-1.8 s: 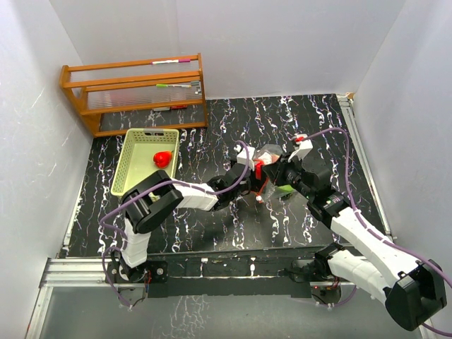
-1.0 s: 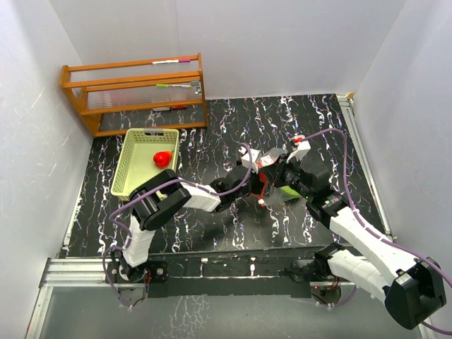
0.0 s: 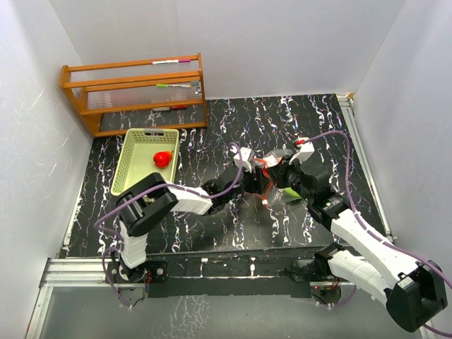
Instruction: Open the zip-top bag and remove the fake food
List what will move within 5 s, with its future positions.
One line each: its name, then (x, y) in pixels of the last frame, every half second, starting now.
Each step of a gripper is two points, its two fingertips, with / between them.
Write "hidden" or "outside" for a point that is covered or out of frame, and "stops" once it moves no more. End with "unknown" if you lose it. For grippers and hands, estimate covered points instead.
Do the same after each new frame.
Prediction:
green toy starfruit: (292, 190) (292, 189) (292, 188) (290, 188) (286, 187) (283, 186) (283, 187) stops
toy watermelon slice: (278, 169) (281, 169) (283, 169) (283, 170) (284, 171) (285, 173) (287, 175) stops
robot's left gripper: (257, 175)/(269, 179) (254, 173)/(271, 179) (252, 178)/(271, 183) (249, 177)/(268, 179) (251, 177)/(269, 179) (253, 176)/(270, 177) (256, 178)/(272, 180) (258, 177)/(272, 178) (259, 174)/(275, 174) (259, 168)/(275, 168) (267, 167)/(278, 167)
robot's right gripper: (267, 168)/(268, 168) (263, 165)/(278, 164) (297, 160)/(315, 167) (294, 174)/(306, 181) (295, 177)/(297, 177) (300, 169)/(302, 170) (305, 172)/(306, 172) (301, 177)/(303, 177) (302, 176)/(303, 177) (298, 178)/(300, 178) (296, 178)/(297, 178)

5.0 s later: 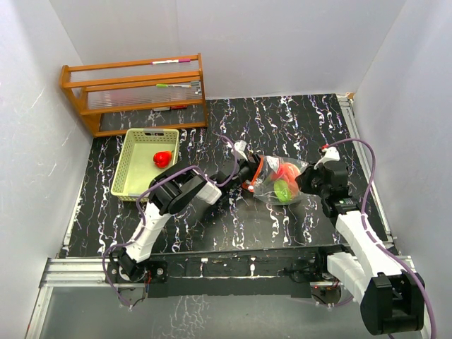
clear zip-top bag with orange zipper: (278, 180) (271, 179) (263, 179) (262, 181) stops
large red toy apple: (278, 174) (263, 177) (241, 177) (206, 168) (171, 160) (148, 157) (144, 164) (135, 165) stops
green toy starfruit: (282, 190) (276, 188) (270, 186) stops
toy watermelon slice: (288, 178) (281, 174) (273, 174) stops
robot's left gripper: (267, 167)/(278, 167) (254, 171)/(263, 169) (234, 174)/(246, 173) (205, 172)/(219, 169) (158, 152)/(173, 144) (132, 160)/(144, 147) (130, 162)/(144, 144) (171, 158)/(188, 147) (210, 197)/(220, 193) (227, 195)/(231, 193) (238, 188)/(240, 186)
robot's right gripper: (296, 178)/(297, 178) (295, 177)/(296, 177) (294, 174)/(295, 174) (293, 172)/(295, 172) (291, 173)/(293, 173) (289, 176)/(290, 176) stops

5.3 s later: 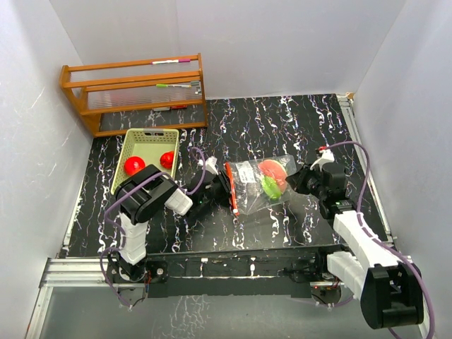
green toy starfruit: (270, 187) (266, 188) (260, 190) (260, 191) (262, 195) (257, 200) (256, 200) (256, 197) (255, 197) (256, 201) (256, 203)
toy watermelon slice: (273, 174) (271, 177) (269, 181) (271, 185) (274, 190) (273, 193) (269, 193) (264, 184) (263, 180) (265, 183) (267, 185)
robot's left gripper: (242, 189)/(244, 188) (245, 189)/(250, 186) (246, 186)/(256, 180) (254, 182)/(264, 175) (261, 185)/(266, 183) (261, 187)/(262, 186) (251, 192)/(252, 191) (250, 194)/(259, 191) (253, 194)/(261, 192) (257, 195)/(259, 194) (250, 196)/(251, 195)
robot's right gripper: (287, 177)/(288, 177) (283, 173)/(285, 173) (269, 177)/(270, 176) (267, 179)/(268, 179) (267, 179)/(268, 179) (267, 181)/(268, 181) (270, 180)/(271, 180) (269, 175)/(270, 174) (267, 173)/(268, 172) (267, 173)/(268, 173) (271, 171)/(272, 171)

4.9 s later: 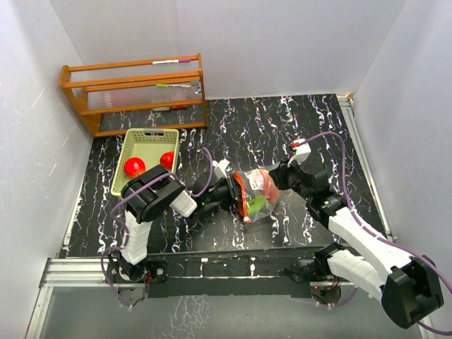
clear zip-top bag with orange zipper: (258, 191) (260, 192) (261, 192) (264, 192) (266, 193) (267, 194) (265, 194) (263, 194) (265, 194) stops
robot's left gripper: (253, 196)/(254, 195) (242, 193)/(243, 192) (239, 197)/(246, 194) (250, 198)/(259, 197) (255, 201)/(267, 203) (259, 200)/(266, 202) (240, 198)/(247, 200) (235, 196)/(249, 200) (244, 199)/(259, 204) (256, 199)/(262, 201) (253, 198)/(258, 200)

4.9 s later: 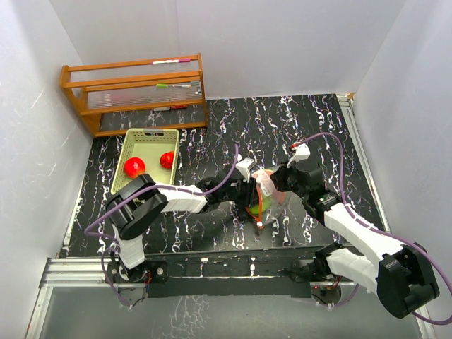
green toy starfruit: (258, 203) (245, 199) (209, 173) (163, 161) (153, 176) (153, 182) stops
robot's left gripper: (256, 199)/(261, 201) (242, 193)/(247, 194) (202, 169)/(208, 169) (151, 154)/(156, 151) (146, 166)/(161, 154) (210, 185)/(218, 183) (239, 195)/(245, 193) (250, 191)/(255, 190) (253, 188)/(268, 182) (256, 187)/(269, 182) (257, 185)/(267, 178)

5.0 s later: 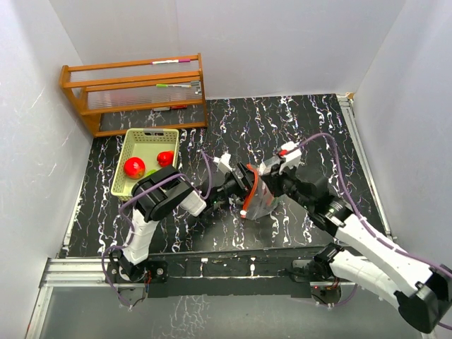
toy watermelon slice: (265, 191) (262, 193) (267, 195) (265, 196) (268, 198) (270, 198) (267, 196) (251, 188) (234, 179) (196, 159) (160, 141)
robot's left gripper: (258, 185)/(267, 178) (262, 182)/(268, 175) (271, 184)/(275, 183) (275, 183)/(275, 183) (267, 192)/(273, 192) (263, 197)/(270, 202) (261, 203)/(265, 206) (252, 196)/(255, 198) (223, 180)/(225, 180) (192, 151)/(194, 150) (146, 147)/(149, 145)
robot's right gripper: (262, 175)/(263, 175) (266, 177)/(268, 176) (265, 177)/(267, 176) (267, 178)/(268, 178) (270, 175)/(272, 174) (271, 175)/(272, 175) (271, 175)/(272, 175) (272, 175)/(274, 175) (274, 177)/(275, 177) (278, 175)/(280, 175) (278, 175)/(279, 175)

